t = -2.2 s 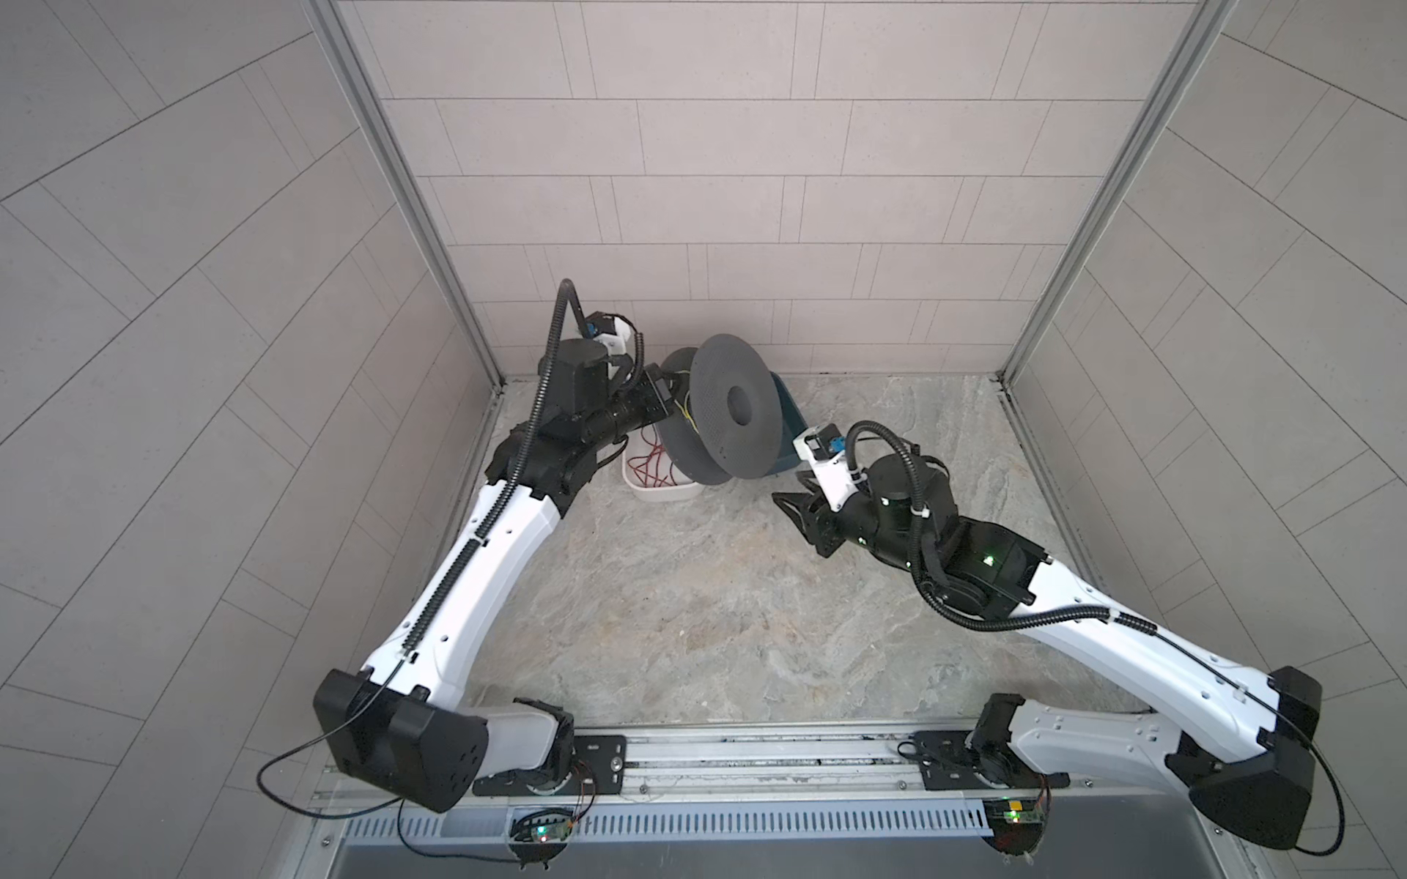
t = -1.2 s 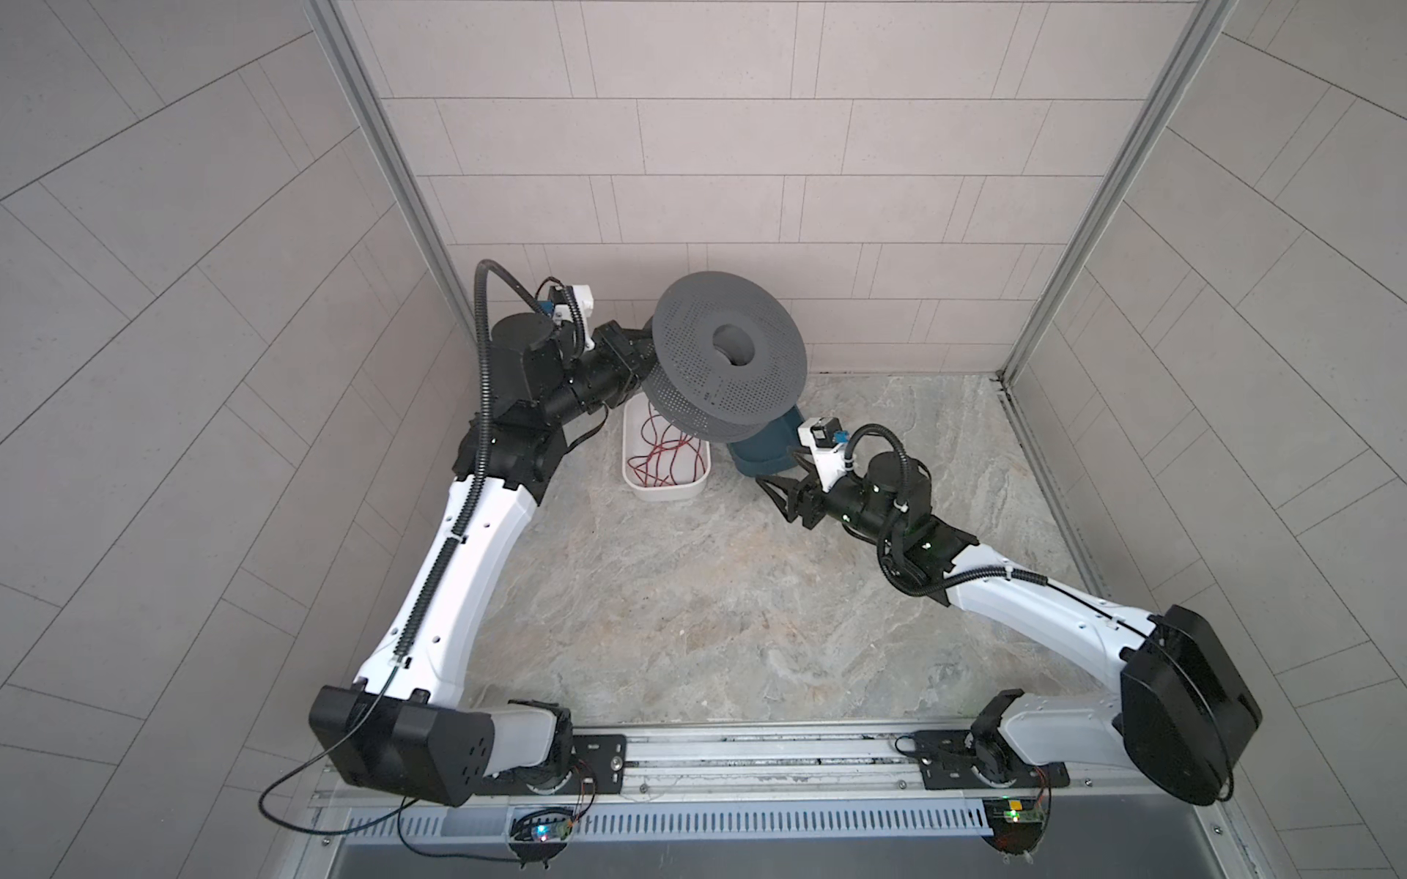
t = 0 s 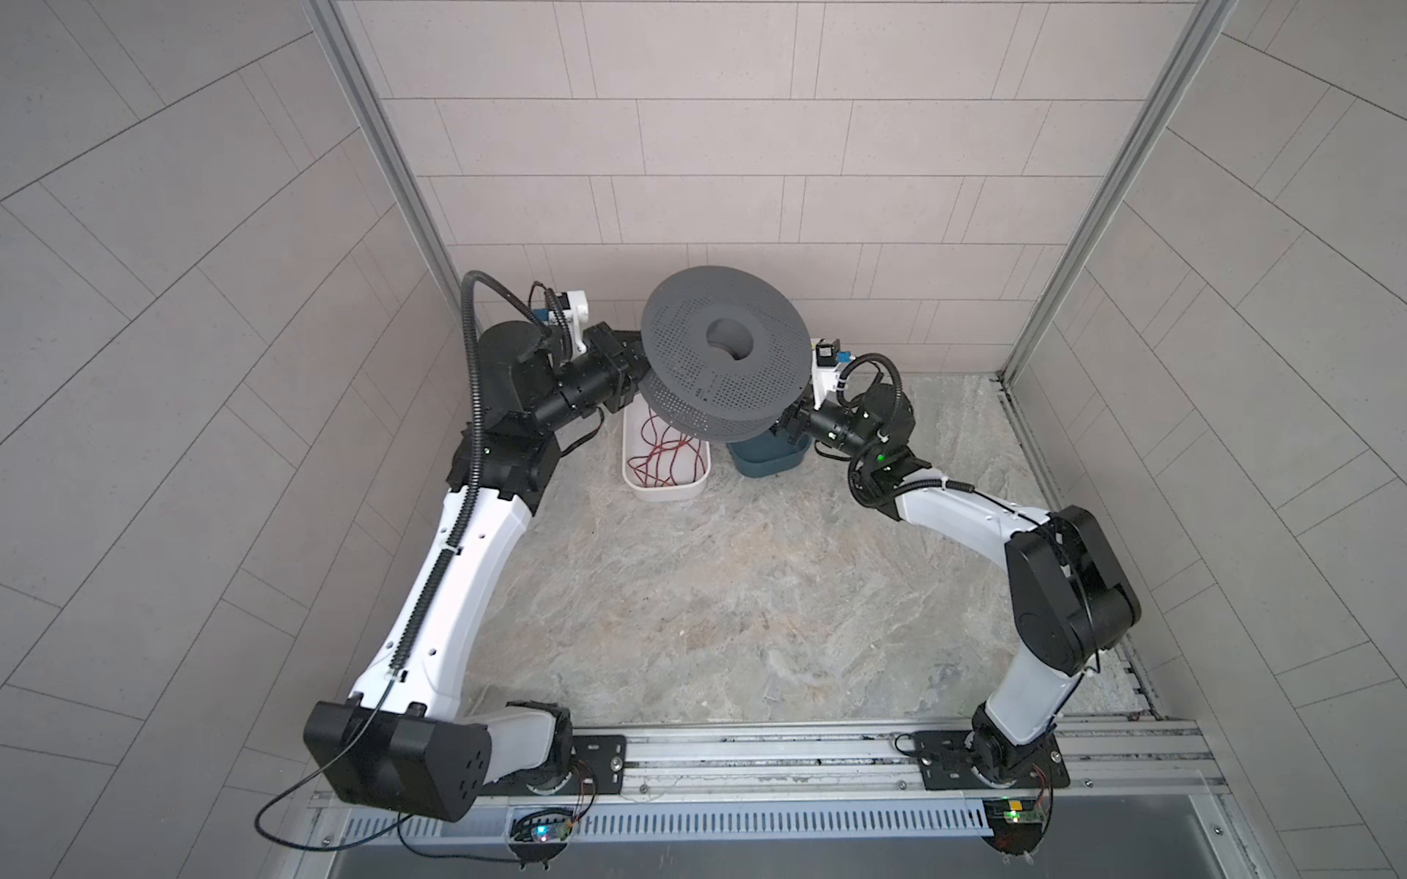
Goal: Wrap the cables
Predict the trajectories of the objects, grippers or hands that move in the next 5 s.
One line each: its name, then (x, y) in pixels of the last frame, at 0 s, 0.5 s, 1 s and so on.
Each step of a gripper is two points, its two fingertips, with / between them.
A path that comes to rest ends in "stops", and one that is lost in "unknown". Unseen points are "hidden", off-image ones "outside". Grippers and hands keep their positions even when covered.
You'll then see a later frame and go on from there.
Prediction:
grey spool: (725, 356) (723, 356) (710, 354) (695, 358) (671, 375) (678, 405) (691, 439) (704, 464) (718, 472) (723, 460) (723, 442)
yellow cable: hidden hidden (759, 365) (741, 393) (692, 415) (678, 425) (694, 425) (713, 421) (723, 426) (723, 435) hidden
left gripper: (664, 347)/(662, 356) (662, 347)/(660, 356) (653, 349)/(651, 358) (642, 354)/(640, 363) (629, 365)/(624, 371) (654, 380)/(645, 384) (677, 403)/(668, 406) (690, 429)/(682, 430) (707, 435)/(699, 435) (704, 422)/(696, 424) (697, 411)/(689, 415)
right gripper: (776, 420)/(789, 400) (774, 415)/(778, 409) (763, 418)/(767, 411) (756, 470)/(763, 466) (747, 509)/(754, 505) (740, 500)/(747, 495) (758, 458)/(765, 454) (776, 415)/(783, 411) (787, 403)/(793, 401) (784, 429)/(788, 424) (780, 443)/(784, 437)

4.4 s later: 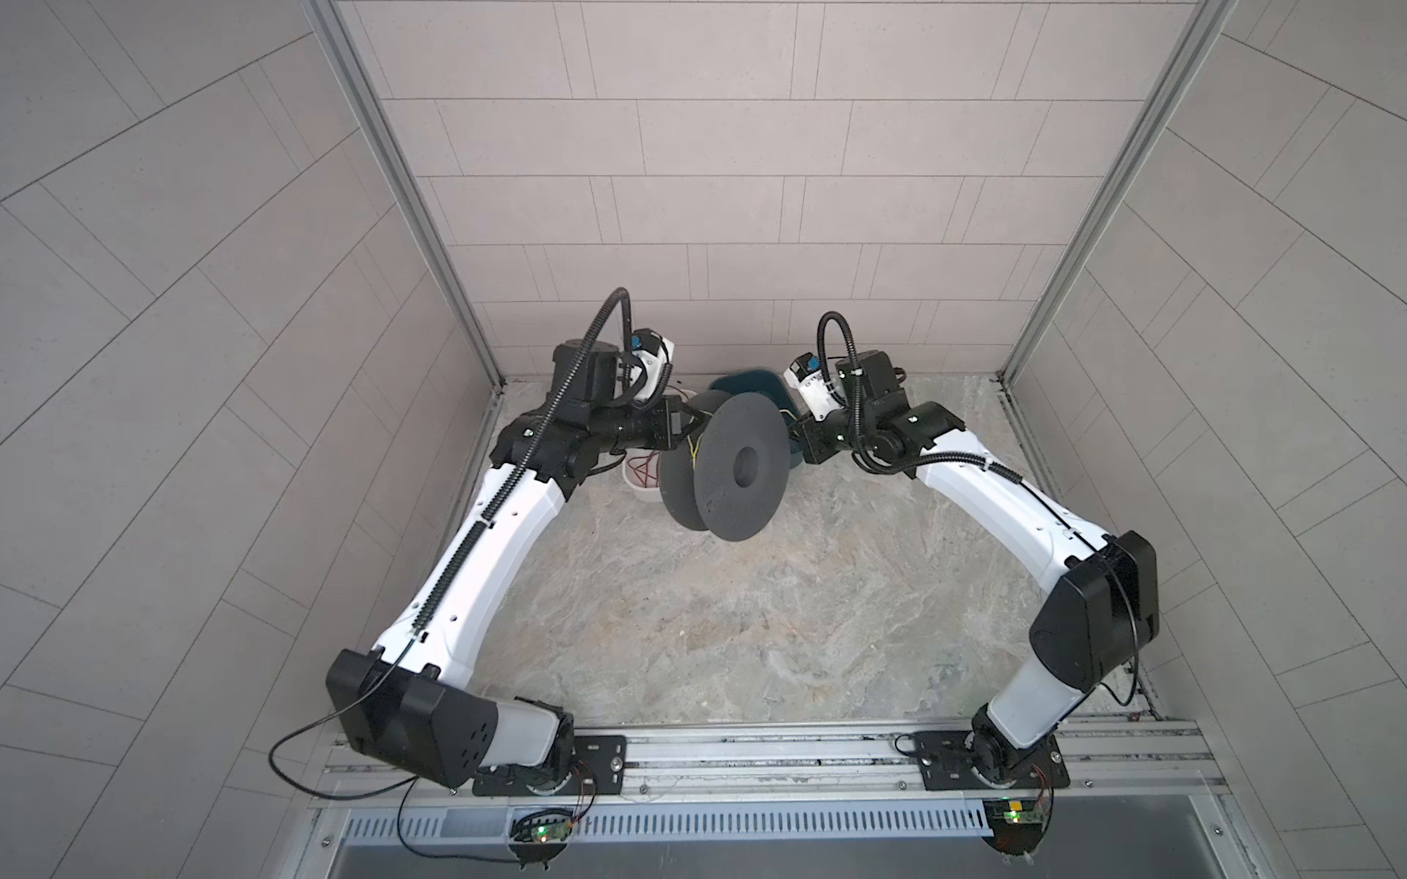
grey spool: (723, 464) (723, 445) (723, 427) (724, 409) (724, 392) (722, 382) (712, 377) (707, 378) (712, 379) (723, 384) (728, 387)
yellow cable: (723, 435) hidden hidden hidden hidden hidden (699, 382) (696, 382) (701, 380) (710, 382) (715, 385)
left gripper: (706, 424)/(697, 426) (698, 413)/(690, 417) (691, 402)/(684, 408) (686, 392)/(679, 398) (678, 382)/(672, 389) (672, 377)/(667, 385) (663, 374)/(659, 383) (656, 374)/(654, 382) (661, 374)/(659, 383) (669, 377)/(667, 386) (674, 381)/(672, 390)
right gripper: (785, 426)/(789, 422) (781, 440)/(785, 435) (778, 454)/(780, 448) (772, 453)/(775, 446) (765, 442)/(767, 436) (758, 440)/(760, 433) (749, 438)/(751, 431) (753, 432)/(760, 424) (783, 423)/(804, 418) (794, 407)/(801, 397) (791, 396)/(791, 384)

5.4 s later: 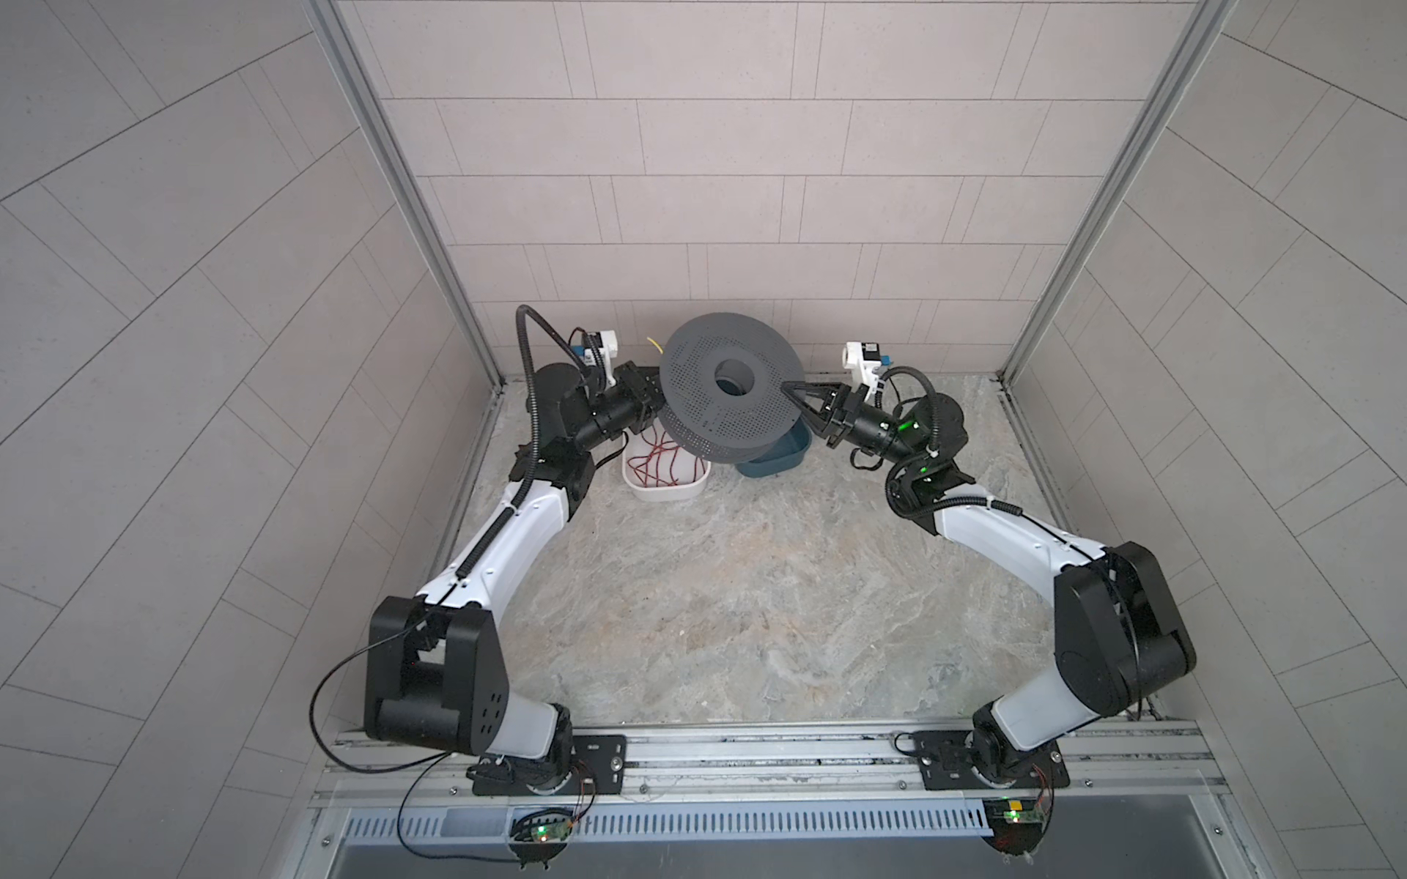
grey spool: (730, 389) (730, 389) (733, 386) (751, 386) (793, 399) (836, 432) (850, 461) (843, 489) (835, 494) stops
yellow cable: (717, 387) (717, 387) (720, 385) (740, 385) (782, 396) (825, 430) (839, 459) (832, 484) (824, 490) stops
left gripper: (677, 382)/(675, 391) (673, 374)/(675, 396) (668, 364)/(673, 397) (677, 367)/(677, 398) (684, 379)/(677, 406) (684, 389)/(672, 417) (684, 396)/(668, 426) stops
right gripper: (783, 391)/(783, 382) (780, 387)/(783, 380) (784, 382)/(786, 375) (799, 380)/(802, 374) (838, 396)/(840, 389) (877, 434)/(881, 427) (889, 463)/(893, 456) (881, 489)/(883, 482) (873, 494)/(875, 488) (886, 502)/(885, 488) (903, 492)/(897, 472)

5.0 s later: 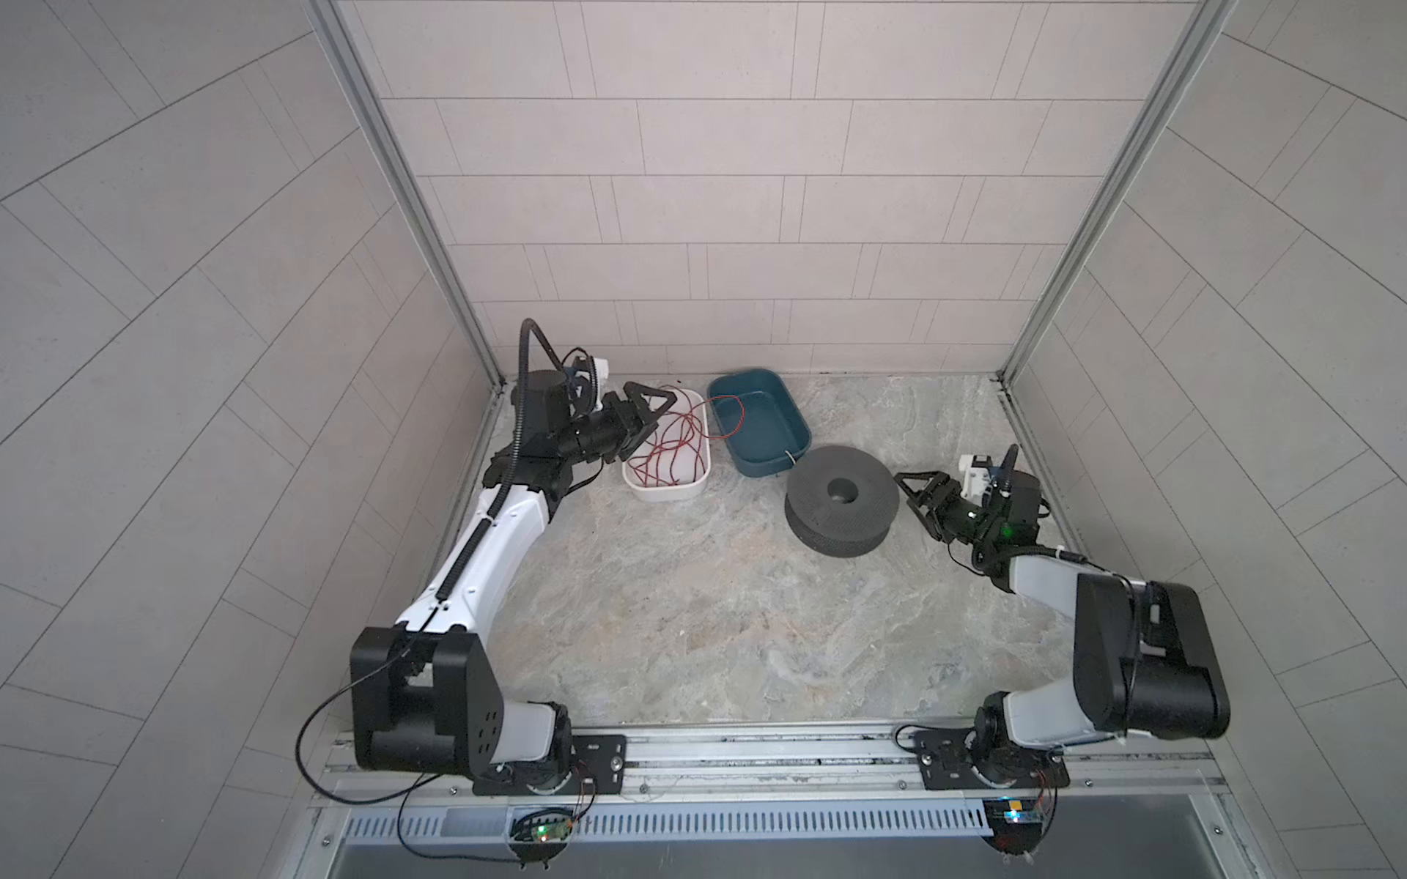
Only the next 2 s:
left gripper: (677, 391)/(660, 422) (647, 413)/(645, 445) (625, 464)/(629, 497) (599, 504)/(625, 518) (580, 500)/(618, 503)
right gripper: (901, 492)/(895, 472) (933, 495)/(936, 470) (931, 522)/(938, 492) (917, 524)/(942, 514) (914, 500)/(949, 502)

